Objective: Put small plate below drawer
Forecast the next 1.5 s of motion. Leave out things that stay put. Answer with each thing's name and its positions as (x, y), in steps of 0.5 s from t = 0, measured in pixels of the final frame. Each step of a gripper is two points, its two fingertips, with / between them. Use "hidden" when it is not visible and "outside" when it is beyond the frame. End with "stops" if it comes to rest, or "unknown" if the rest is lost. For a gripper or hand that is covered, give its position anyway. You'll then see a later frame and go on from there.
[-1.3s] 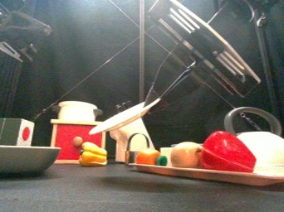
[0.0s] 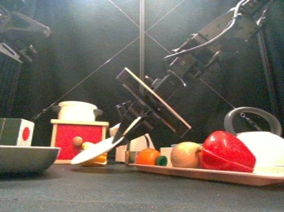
small white plate: (98, 150) (95, 150) (98, 158) (101, 165)
right gripper: (112, 143)/(115, 147) (109, 140)/(114, 146) (107, 138)/(121, 151) (106, 136)/(129, 154)

